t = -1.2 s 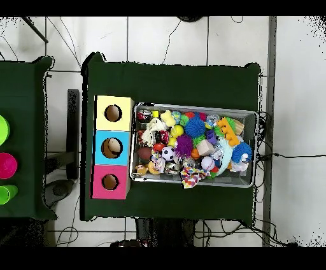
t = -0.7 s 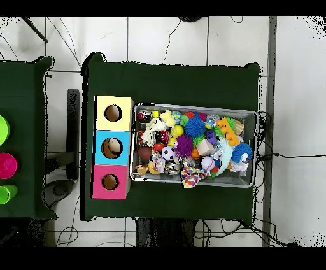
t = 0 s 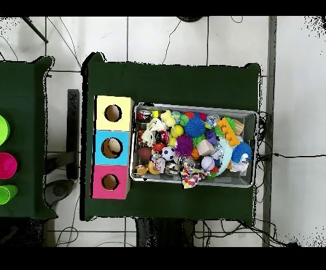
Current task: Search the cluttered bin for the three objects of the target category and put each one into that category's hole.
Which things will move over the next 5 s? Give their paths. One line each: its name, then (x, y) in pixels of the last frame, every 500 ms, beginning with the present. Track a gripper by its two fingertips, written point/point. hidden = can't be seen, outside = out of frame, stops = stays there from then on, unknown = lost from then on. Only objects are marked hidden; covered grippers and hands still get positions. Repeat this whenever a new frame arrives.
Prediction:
gripper: (128, 264)/(139, 262) (129, 254)/(139, 252) (130, 249)/(140, 248) (133, 244)/(143, 243) (139, 238)/(148, 238) (146, 233)/(155, 233) (152, 232)/(161, 232) (161, 224)/(170, 225) (171, 213)/(180, 213) (184, 205)/(192, 206) (194, 205)/(203, 206)

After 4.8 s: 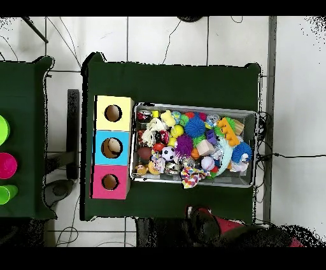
gripper: (191, 206)/(200, 206) (196, 204)/(205, 205) (196, 204)/(205, 204) (197, 205)/(206, 205) (206, 205)/(215, 206) (212, 199)/(222, 200) (205, 196)/(214, 196) (202, 186)/(211, 186) (202, 187)/(211, 187) (203, 187)/(212, 187) (209, 185)/(219, 185)

